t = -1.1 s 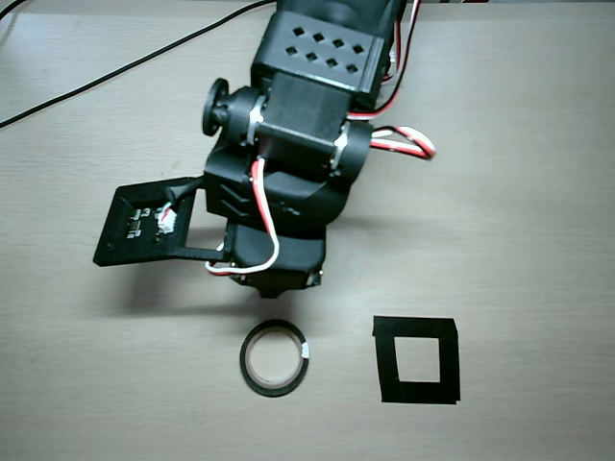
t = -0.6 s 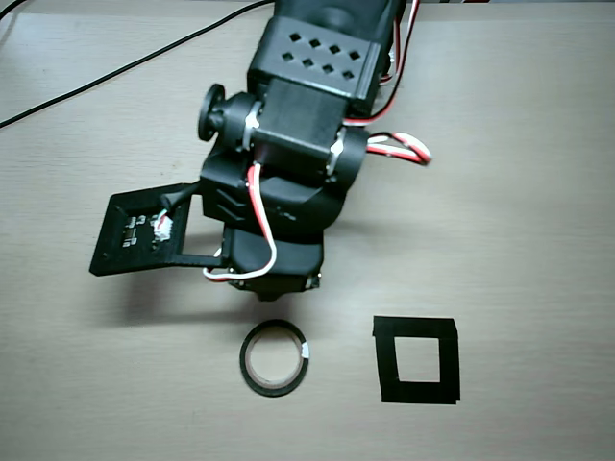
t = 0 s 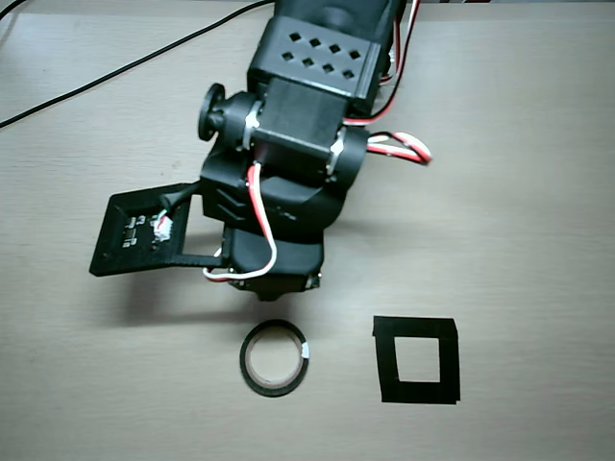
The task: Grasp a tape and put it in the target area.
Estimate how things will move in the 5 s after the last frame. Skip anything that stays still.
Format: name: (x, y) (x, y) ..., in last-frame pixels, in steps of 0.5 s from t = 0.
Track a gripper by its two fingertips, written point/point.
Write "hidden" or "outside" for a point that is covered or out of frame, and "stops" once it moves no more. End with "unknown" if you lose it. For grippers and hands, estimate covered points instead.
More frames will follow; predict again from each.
black tape roll: (275, 357) (275, 357) (275, 357) (275, 357) (275, 357) (281, 356) (295, 352) (415, 364) (440, 361) (431, 358) (426, 357)
black robot gripper: (264, 299)/(272, 299) (267, 305)/(275, 305) (271, 319)/(280, 319) (272, 331)/(287, 332) (267, 328)/(288, 329) (273, 330)/(291, 329) (292, 325)/(301, 325) (407, 338)/(416, 334) (430, 335)/(438, 330) (422, 332)/(431, 327) (414, 334)/(429, 327)

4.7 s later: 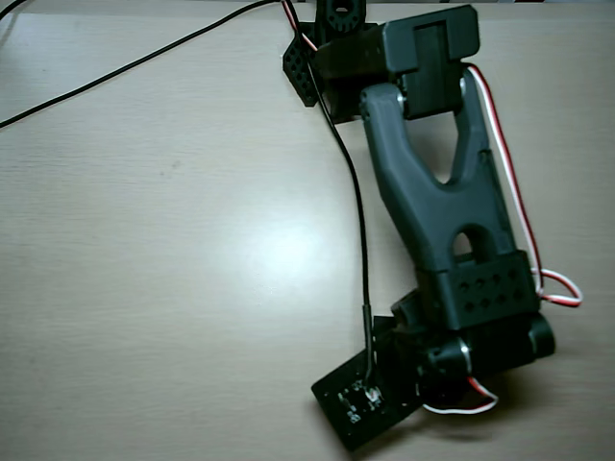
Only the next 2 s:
black robot gripper: (418, 331)/(428, 327) (412, 335)/(430, 327) (411, 379)/(430, 373) (304, 376)/(314, 375) (271, 357)/(280, 357)

